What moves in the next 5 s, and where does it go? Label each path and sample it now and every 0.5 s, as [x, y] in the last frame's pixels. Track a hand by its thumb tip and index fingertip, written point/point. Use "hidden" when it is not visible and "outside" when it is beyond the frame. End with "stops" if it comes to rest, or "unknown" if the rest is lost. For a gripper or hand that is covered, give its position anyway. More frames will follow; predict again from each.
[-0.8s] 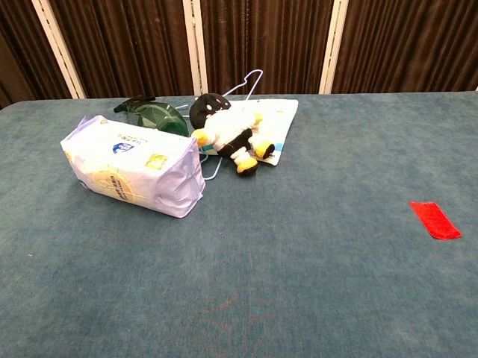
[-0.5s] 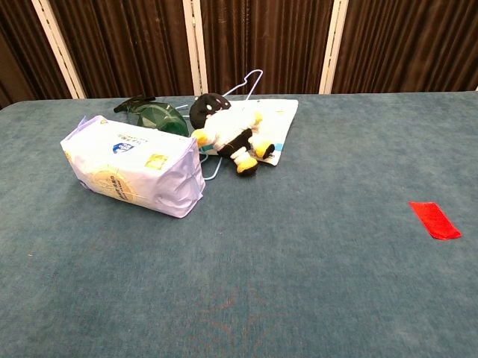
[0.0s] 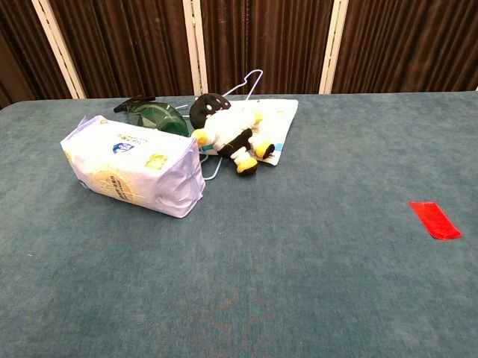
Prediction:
red tape strip: [435, 220] [435, 220] [435, 220] [435, 220] [435, 220] [435, 220] [435, 219] [435, 219] [437, 209] [430, 165] [441, 130]
black robot hand: outside outside [455, 246]/[462, 224] [443, 244]/[451, 223] [437, 241]/[443, 223] [431, 236]/[441, 225] [438, 226]/[445, 227] [437, 223]/[444, 226] [439, 200]/[447, 202] [436, 146]/[444, 149] [454, 109]/[462, 110]

